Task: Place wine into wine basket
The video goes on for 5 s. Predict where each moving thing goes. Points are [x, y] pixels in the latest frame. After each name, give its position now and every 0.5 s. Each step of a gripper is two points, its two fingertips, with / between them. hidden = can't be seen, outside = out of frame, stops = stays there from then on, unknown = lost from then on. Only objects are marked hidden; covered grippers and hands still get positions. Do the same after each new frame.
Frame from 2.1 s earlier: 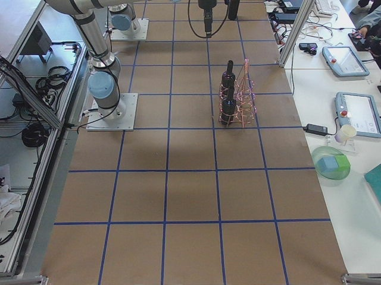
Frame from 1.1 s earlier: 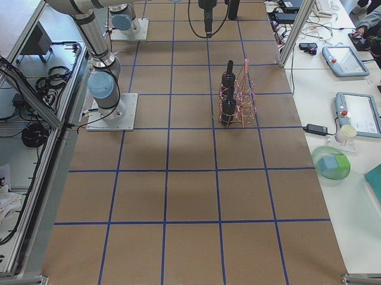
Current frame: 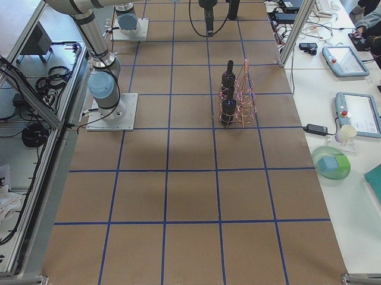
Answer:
dark wine bottle: [234, 5] [234, 5] [234, 5] [234, 5] [234, 5] [234, 5] [234, 5] [234, 5] [234, 4] [228, 13] [221, 25]
robot's left gripper: outside outside outside outside outside outside outside outside outside outside [221, 11]/[221, 13]

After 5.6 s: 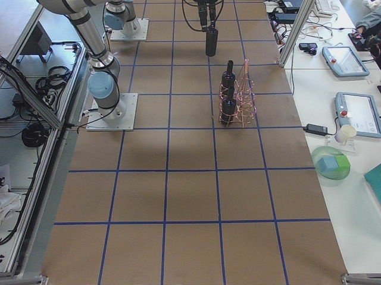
dark wine bottle: [211, 39] [209, 41] [206, 43] [204, 45] stops
robot's left gripper: [214, 24]/[214, 27] [210, 27]/[210, 30] [208, 30]/[207, 33] [206, 32]/[205, 36] [206, 33]/[206, 36] [207, 32]/[206, 37] [205, 27]/[203, 35] [205, 17]/[204, 24] [211, 1]/[212, 7] outside outside
robot's right gripper: [205, 21]/[205, 32] [204, 21]/[205, 32] [204, 20]/[205, 32] [204, 20]/[205, 32] [204, 20]/[205, 32] [204, 21]/[205, 32] [203, 22]/[204, 33] [204, 24]/[205, 35] [212, 27]/[213, 39] [216, 23]/[216, 34] [211, 21]/[211, 30]

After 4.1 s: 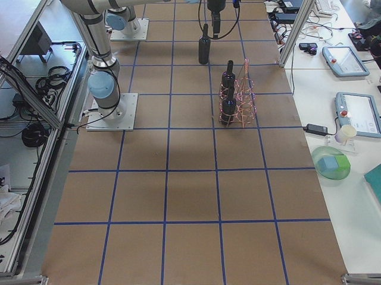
dark wine bottle: [204, 47] [204, 47] [204, 47] [204, 47] [204, 47] [205, 46] [206, 44] [212, 51] [219, 61] [226, 71] [231, 78]
robot's left gripper: outside/[214, 4] outside outside outside outside outside outside outside outside outside outside
robot's right gripper: [214, 27]/[215, 39] [216, 22]/[216, 32] [210, 22]/[210, 31] [208, 27]/[208, 35] [206, 29]/[206, 37] [205, 32]/[205, 35] [206, 29]/[206, 32] [210, 33]/[210, 36] [214, 46]/[214, 50] [226, 51]/[227, 56] [233, 58]/[235, 62]

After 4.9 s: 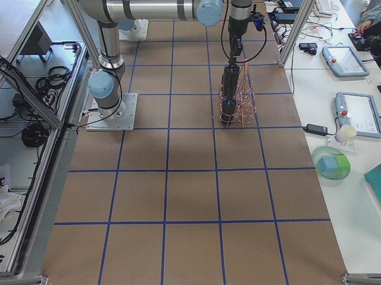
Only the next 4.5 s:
dark wine bottle: [231, 78] [232, 80] [233, 83] [231, 90] [229, 95] stops
robot's right gripper: [233, 57]/[234, 61] [236, 60]/[237, 65] [235, 64]/[236, 68] [234, 68]/[236, 72] [231, 76]/[232, 80] [231, 72]/[234, 79] [220, 52]/[225, 64] [210, 37]/[212, 49] [208, 31]/[208, 42] [208, 31]/[208, 43]

